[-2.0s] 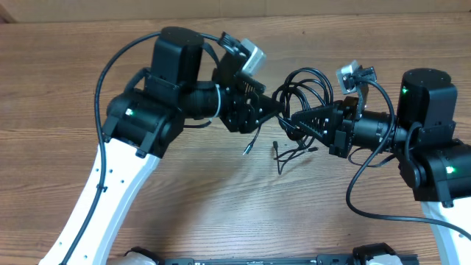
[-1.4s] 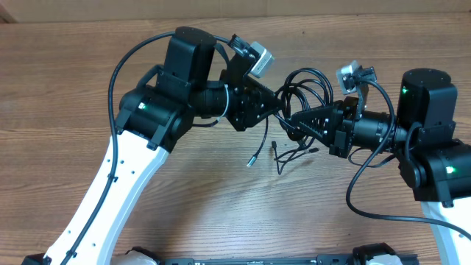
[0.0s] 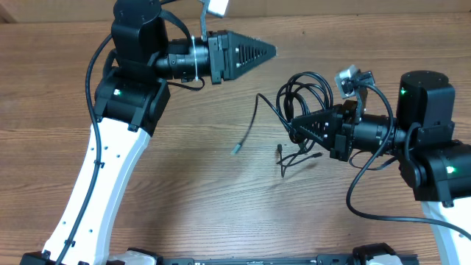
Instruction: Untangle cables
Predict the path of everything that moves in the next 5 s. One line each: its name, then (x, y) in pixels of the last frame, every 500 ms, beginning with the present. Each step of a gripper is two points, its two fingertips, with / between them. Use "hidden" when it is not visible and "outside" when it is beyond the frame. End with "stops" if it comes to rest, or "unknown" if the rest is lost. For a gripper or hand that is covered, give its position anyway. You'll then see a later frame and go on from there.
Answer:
robot's left gripper: (274, 54)/(274, 54) (265, 93)/(265, 93) (257, 95)/(257, 95) (269, 99)/(270, 100) (277, 100)/(279, 105) (278, 105)/(280, 108) (279, 107)/(280, 114) (283, 104)/(286, 113) (275, 100)/(283, 112) (273, 95)/(280, 101) (282, 99)/(282, 99)
robot's right gripper: (295, 122)/(295, 122) (292, 115)/(292, 115) (291, 112)/(291, 112) (290, 115)/(290, 115) (290, 116)/(290, 116) (290, 117)/(290, 117) (290, 117)/(290, 117) (290, 116)/(290, 116) (291, 112)/(291, 112) stops

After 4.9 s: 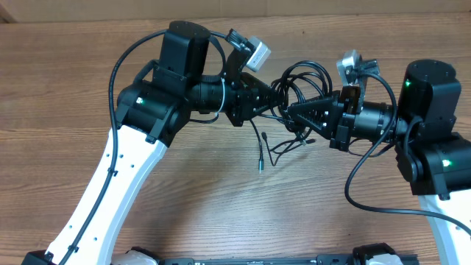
tangled black cable bundle: (297, 106) (297, 106) (288, 109) (290, 109) (291, 109) (291, 111) (288, 115) (289, 115) (291, 115) stops
robot's left gripper: (282, 99)/(282, 99) (283, 95)/(283, 95) (259, 83)/(259, 83) (248, 66)/(249, 66) (227, 72)/(259, 96) (228, 88)/(257, 111) (239, 96)/(258, 114) (245, 99)/(261, 115) (258, 99)/(268, 109) (265, 100)/(269, 104) (269, 100)/(274, 105)
robot's right gripper: (291, 109)/(291, 109) (290, 110)/(290, 110) (289, 113)/(289, 112) (289, 114)/(289, 114) (289, 114)/(289, 114) (287, 117)/(287, 117) (287, 121)/(287, 121) stops

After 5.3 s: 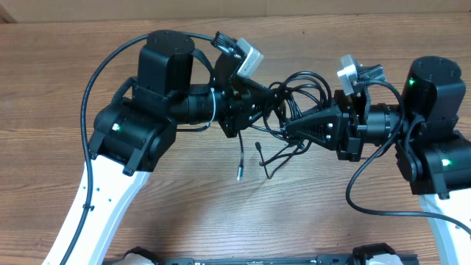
robot's left gripper: (275, 97)/(280, 102) (278, 99)/(280, 102) (280, 100)/(284, 105) (284, 104)/(284, 104) (277, 99)/(277, 100) (260, 99)/(260, 99) (231, 79)/(231, 80) (201, 69)/(235, 86) (205, 78)/(248, 103) (235, 91)/(263, 112) (257, 98)/(274, 113)

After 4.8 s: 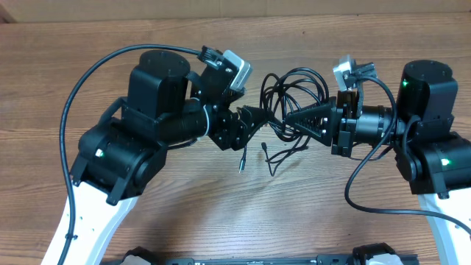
tangled black cable bundle: (290, 110) (291, 112) (291, 113) (290, 116) (280, 109) (258, 103) (252, 102) (245, 100) (241, 100) (247, 109) (252, 117)
robot's left gripper: (246, 93)/(270, 113) (267, 102)/(277, 113) (277, 106)/(285, 116) (281, 110)/(281, 111) (267, 106)/(267, 106) (242, 97)/(242, 98) (240, 99)/(240, 99) (257, 108)/(257, 108) (228, 98)/(228, 98) (237, 114)/(237, 114) (239, 115)/(239, 115)
robot's right gripper: (288, 118)/(288, 118) (287, 119)/(287, 119) (287, 120)/(287, 120) (286, 126)/(288, 116) (284, 134)/(291, 106) (284, 118)/(300, 102) (287, 106)/(300, 95) (288, 110)/(290, 104) (286, 111)/(294, 94) (287, 110)/(291, 90) (288, 119)/(288, 102)

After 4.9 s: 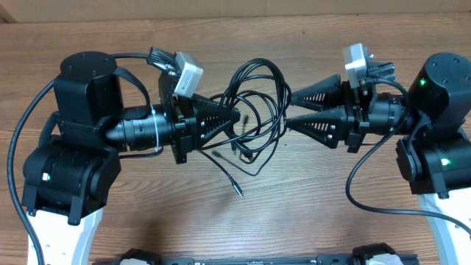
tangled black cable bundle: (252, 116) (253, 118) (253, 118) (253, 119) (257, 112) (267, 121) (275, 130) (277, 136) (278, 137) (273, 142) (253, 133)
robot's left gripper: (238, 115)/(238, 115) (239, 114)/(240, 115) (239, 115)/(239, 115) (239, 115)/(239, 115) (241, 109)/(241, 109) (253, 117)/(253, 117) (267, 121)/(267, 121) (269, 122)/(269, 122) (270, 123)/(270, 123) (264, 122)/(264, 122) (244, 109)/(244, 109)
robot's right gripper: (288, 119)/(288, 99) (288, 112)/(288, 112) (299, 95)/(299, 95) (361, 76)/(363, 75) (329, 108)/(334, 88) (299, 101)/(319, 84) (305, 91)/(331, 82) (328, 87)/(365, 93) (359, 90)/(399, 103) (337, 100)/(373, 106) (306, 118)/(325, 105)

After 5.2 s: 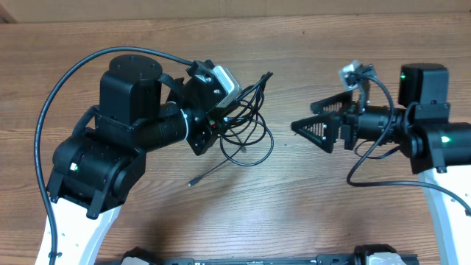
tangled black cable bundle: (242, 124) (262, 135) (283, 145) (299, 152) (302, 146) (302, 146) (302, 146) (302, 146) (302, 146) (297, 145) (288, 144)
robot's left gripper: (238, 103)/(238, 103) (250, 112)/(250, 113) (262, 128)/(262, 128) (221, 125)/(221, 125) (206, 100)/(233, 144) (198, 102)/(229, 132) (197, 103)/(229, 132) stops
robot's right gripper: (292, 127)/(308, 108) (277, 127)/(292, 107) (279, 114)/(312, 114) (330, 112)/(369, 125) (324, 113)/(362, 125) (304, 121)/(328, 128) (285, 128)/(304, 133) (291, 129)/(303, 132) (295, 135)/(301, 137) (296, 142)/(296, 142) (288, 83)/(288, 83)

